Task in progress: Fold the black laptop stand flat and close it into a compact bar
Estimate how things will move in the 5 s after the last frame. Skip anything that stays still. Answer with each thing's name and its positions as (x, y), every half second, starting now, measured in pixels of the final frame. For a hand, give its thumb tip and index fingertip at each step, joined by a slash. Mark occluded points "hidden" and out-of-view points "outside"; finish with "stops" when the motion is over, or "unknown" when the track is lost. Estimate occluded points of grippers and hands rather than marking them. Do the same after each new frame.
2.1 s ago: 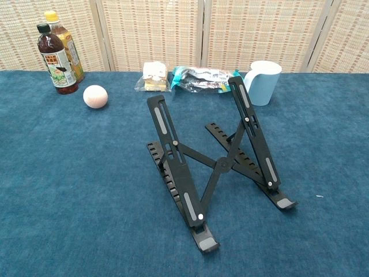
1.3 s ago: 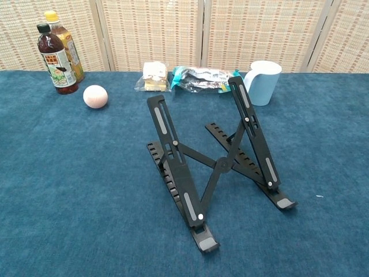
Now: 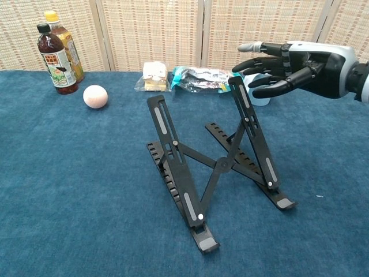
black laptop stand: (214, 163) (211, 167) (210, 176) (224, 184) (232, 188) (233, 189) (233, 189) (233, 189) (234, 190) stops
right robot hand: (254, 93)/(239, 48) (228, 91)/(214, 59) (264, 83)/(224, 48) (357, 93)/(278, 38) (368, 98)/(302, 38) (368, 105)/(301, 45) (343, 127)/(270, 71) (314, 145)/(251, 92) (304, 161)/(246, 114) (303, 169)/(250, 128) (306, 162)/(252, 126)

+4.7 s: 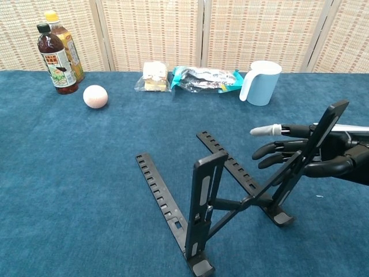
black laptop stand: (236, 192) (236, 192) (237, 192) (242, 188) (243, 188) (243, 188) (243, 188) (243, 188) (236, 185) (231, 183) (239, 198)
left robot hand: outside outside outside (0, 194)/(43, 141) (31, 220)/(83, 162) (53, 246)/(115, 186) (74, 247)/(137, 191) (63, 225)/(118, 169) (36, 206)/(85, 148) (29, 207)/(78, 148) (29, 210)/(80, 151)
right robot hand: (303, 170)/(251, 132) (308, 157)/(253, 122) (311, 162)/(256, 126) (328, 95)/(272, 63) (347, 49)/(290, 20) (360, 31)/(301, 4) (367, 55)/(305, 20) (338, 120)/(281, 70) (284, 172)/(240, 110) (255, 179)/(221, 117) (285, 212)/(241, 142)

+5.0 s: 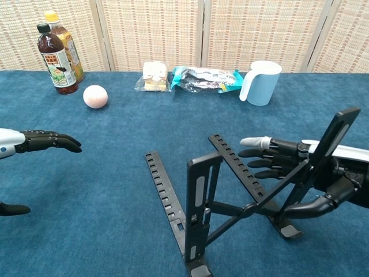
black laptop stand: (239, 198) (221, 197) (226, 201) (228, 202) (228, 202) (228, 202) (230, 206) stops
left robot hand: (29, 210)/(80, 151) (27, 208)/(78, 148) (43, 226)/(99, 170) (65, 251)/(129, 199) (90, 267)/(155, 212) (108, 276)/(175, 220) (99, 276)/(173, 228) (102, 276)/(170, 225) (94, 220)/(144, 168) (77, 169)/(117, 121) (69, 151)/(104, 103)
right robot hand: (285, 212)/(241, 142) (262, 226)/(217, 149) (318, 181)/(252, 99) (362, 91)/(292, 26) (368, 79)/(304, 15) (368, 87)/(308, 21) (368, 90)/(310, 23) (368, 94)/(312, 24) (365, 114)/(302, 39) (367, 142)/(291, 63) (368, 165)/(273, 89)

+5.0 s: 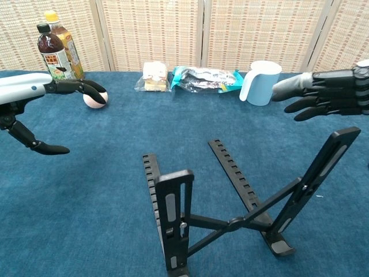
black laptop stand: (231, 208) (219, 193) (206, 202) (206, 202) (206, 203) (206, 203) (206, 203) (204, 202) (189, 201) (176, 199) (170, 196)
left robot hand: (69, 151)/(104, 103) (48, 127)/(78, 78) (42, 119)/(73, 72) (82, 153)/(123, 107) (108, 170)/(147, 125) (121, 178)/(159, 132) (128, 182)/(165, 135) (133, 184)/(168, 137) (130, 183)/(163, 135) (127, 179)/(159, 131) (129, 178)/(161, 131)
right robot hand: (368, 165)/(273, 89) (280, 138)/(233, 65) (274, 105)/(240, 21) (299, 152)/(236, 78) (301, 198)/(228, 142) (290, 208)/(219, 162) (281, 210)/(214, 167) (271, 211)/(206, 170) (250, 211)/(183, 172) (230, 207)/(165, 165) (213, 201)/(148, 156)

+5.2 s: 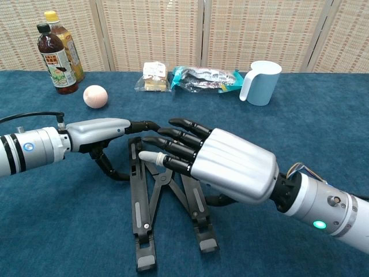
left robot hand: (130, 178)/(162, 131) (135, 179)/(167, 130) (112, 162)/(143, 114) (92, 143)/(120, 93) (83, 136)/(109, 86) (79, 134)/(103, 82) (77, 134)/(101, 82) (77, 134)/(100, 82) (78, 134)/(102, 82) (77, 130)/(100, 78) (55, 118)/(77, 64)
right robot hand: (205, 200)/(140, 155) (190, 196)/(125, 147) (200, 204)/(133, 149) (217, 207)/(130, 162) (220, 208)/(131, 192) (207, 213)/(122, 203) (198, 213)/(118, 205) (188, 210)/(127, 206) (183, 203)/(137, 198) (193, 179)/(126, 155) (255, 124)/(201, 76)

